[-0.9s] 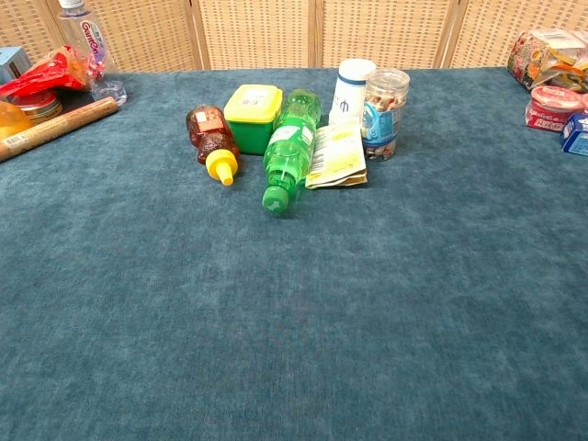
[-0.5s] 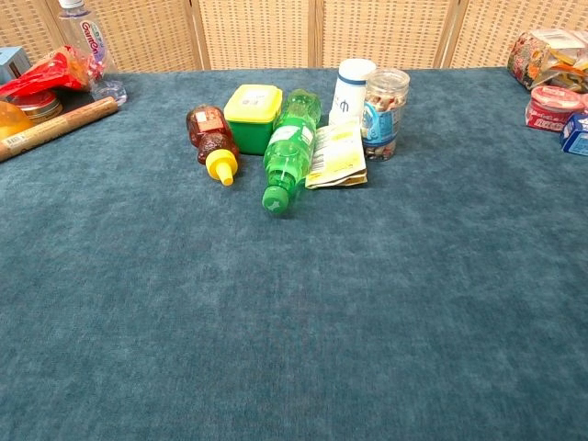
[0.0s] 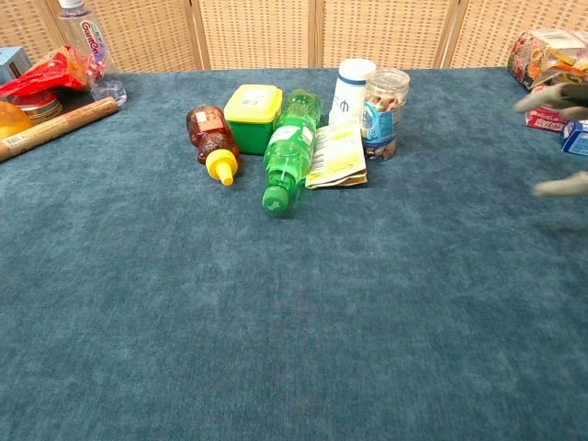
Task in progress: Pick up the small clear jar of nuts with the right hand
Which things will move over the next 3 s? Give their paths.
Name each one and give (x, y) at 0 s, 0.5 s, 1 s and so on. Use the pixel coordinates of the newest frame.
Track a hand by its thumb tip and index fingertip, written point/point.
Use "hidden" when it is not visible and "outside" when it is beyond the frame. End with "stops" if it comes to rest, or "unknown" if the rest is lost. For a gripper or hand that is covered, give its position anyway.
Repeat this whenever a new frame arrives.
small clear jar of nuts: (383, 114) (383, 114) (383, 114) (383, 114) (382, 117) (390, 91) (415, 48)
right robot hand: (536, 190)/(515, 108) (453, 156)/(447, 84) (406, 130)/(414, 59) (386, 120)/(401, 53) (377, 115)/(396, 67) (382, 88)/(404, 44) (410, 38)/(431, 10)

